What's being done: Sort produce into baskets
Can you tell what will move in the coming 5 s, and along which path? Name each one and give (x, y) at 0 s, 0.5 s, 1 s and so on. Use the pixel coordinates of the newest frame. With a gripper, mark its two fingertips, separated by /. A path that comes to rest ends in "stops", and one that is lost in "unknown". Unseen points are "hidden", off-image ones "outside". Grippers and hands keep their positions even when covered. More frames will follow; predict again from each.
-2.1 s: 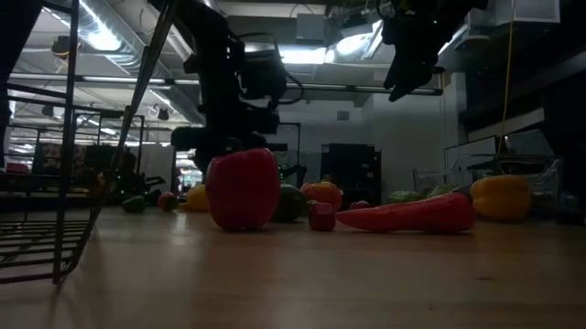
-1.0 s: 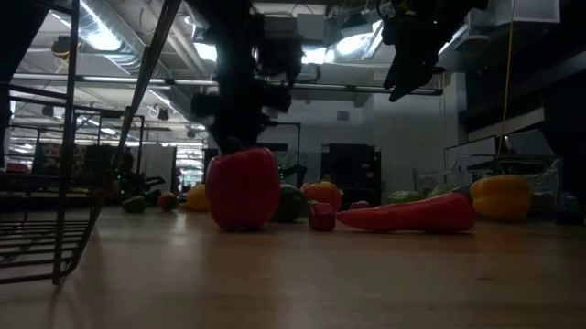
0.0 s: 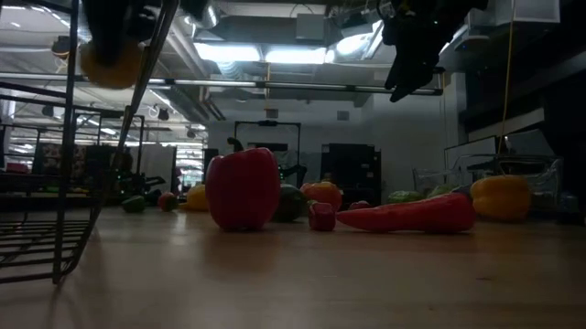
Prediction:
orange citrus fruit: (112, 62) (48, 105) (34, 129) (39, 136) (35, 140) (24, 164) (12, 189) (13, 195) (2, 199) hidden hidden
black wire basket: (50, 137) (57, 134) (56, 133) (53, 133) (53, 133) (53, 133) (53, 133) (48, 136) (23, 146) stops
robot's left gripper: (114, 82)/(103, 67) (21, 115)/outside (43, 128)/(11, 142) (51, 137)/(8, 149) (42, 142)/outside (42, 129)/outside (148, 88)/(134, 66) (206, 105)/(190, 82) (107, 106)/(42, 59) (93, 91)/(16, 34) (232, 75)/(224, 48)

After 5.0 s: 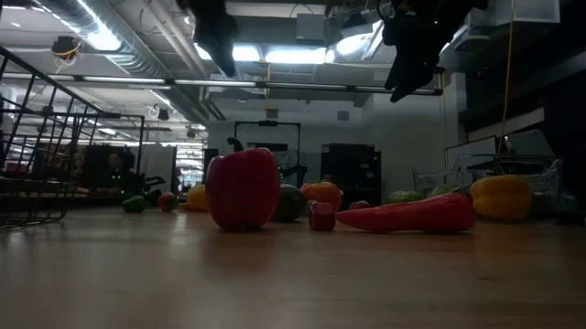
orange citrus fruit: (201, 198) (201, 198) (201, 198) (201, 198) (199, 198) (197, 198) (195, 198) (196, 198) (201, 194) (196, 163) (157, 111)
robot's left gripper: (232, 75)/(224, 48) (222, 120)/(228, 115) (213, 151)/(223, 149) (210, 175)/(208, 175) (206, 187)/(202, 190) (207, 187)/(202, 189) (193, 197)/(185, 199) (196, 199)/(188, 201) (203, 196)/(196, 197) (204, 164)/(198, 164) (160, 105)/(155, 98)

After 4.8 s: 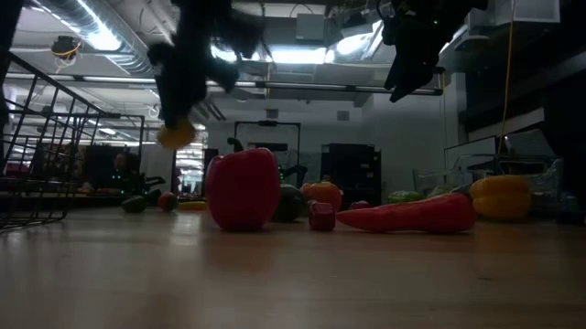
orange citrus fruit: (176, 134) (129, 75) (39, 78) (10, 116) (10, 125) (5, 161) (9, 191) (15, 195) stops
robot's left gripper: (175, 131)/(168, 128) (131, 72)/(126, 58) (23, 69)/(4, 56) outside outside outside (97, 69)/(106, 27) (255, 33)/outside (275, 77)/(292, 61) (281, 99)/(298, 87) (280, 100)/(298, 87)
robot's right gripper: (385, 89)/(391, 101) (385, 89)/(391, 101) (385, 89)/(391, 101) (385, 89)/(391, 101) (385, 89)/(391, 101) (385, 89)/(391, 101) (385, 89)/(391, 101) (385, 89)/(391, 101) (385, 88)/(390, 101) (359, 72)/(367, 84) (350, 110)/(359, 111)

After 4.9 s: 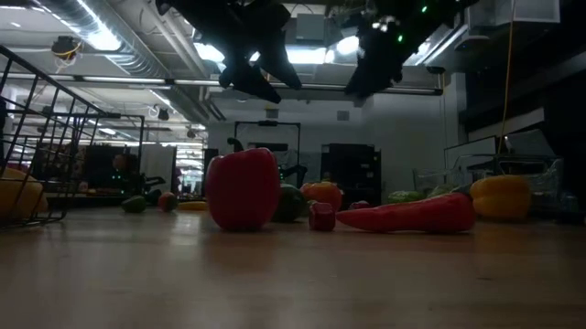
small pale vegetable: hidden hidden hidden hidden hidden (424, 143) (444, 152) (459, 160) (459, 162) (452, 165) (452, 182)
robot's right gripper: (347, 95)/(359, 99) (360, 171)/(356, 163) (365, 211)/(359, 201) (366, 216)/(362, 211) (373, 209)/(371, 206) (405, 159)/(401, 156) (450, 155)/(448, 152) (461, 161)/(462, 159) (456, 158)/(458, 154) (452, 160)/(454, 155) (448, 160)/(450, 154)

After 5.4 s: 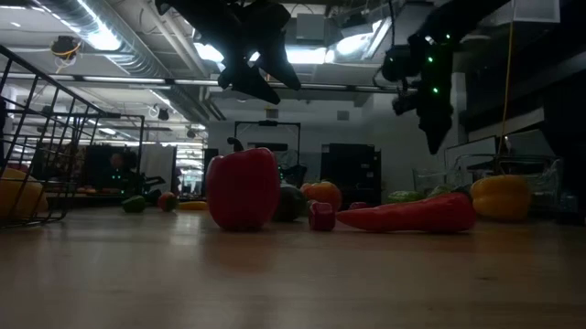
bumpy green gourd: (406, 200) (406, 200) (406, 200) (406, 200) (406, 200) (409, 200) (411, 200) (409, 200) (408, 199) (404, 191) (412, 165)
robot's right gripper: (433, 152)/(433, 144) (381, 130)/(384, 125) (368, 140)/(376, 137) (386, 176)/(395, 172) (393, 195)/(402, 189) (400, 198)/(410, 194) (400, 199)/(410, 197) (399, 199)/(408, 197) (400, 198)/(406, 197) (391, 185)/(397, 184) (399, 155)/(404, 155)

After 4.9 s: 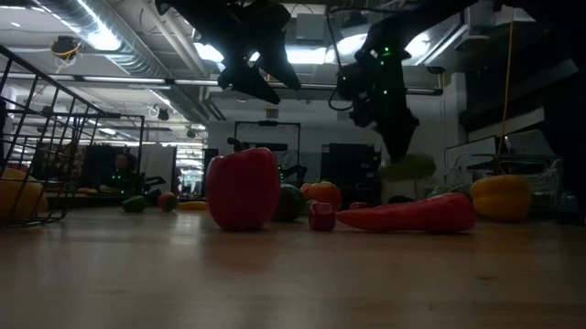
bumpy green gourd: (407, 169) (432, 151) (453, 157) (467, 162) (465, 166) (463, 168) (466, 168) (461, 185) stops
robot's left gripper: (279, 101)/(298, 88) (279, 101)/(298, 88) (279, 101)/(298, 88) (279, 101)/(298, 88) (279, 101)/(298, 88) (279, 101)/(298, 88) (279, 101)/(298, 88) (279, 101)/(298, 88) (280, 100)/(297, 88) (299, 85)/(314, 69) (328, 80)/(338, 69)
robot's right gripper: (396, 161)/(401, 161) (422, 146)/(423, 144) (434, 146)/(435, 143) (459, 159)/(460, 156) (453, 162)/(456, 158) (452, 162)/(455, 158) (456, 160)/(459, 156) (454, 161)/(457, 157) (455, 161)/(458, 157) (456, 140)/(459, 136) (443, 114)/(444, 113)

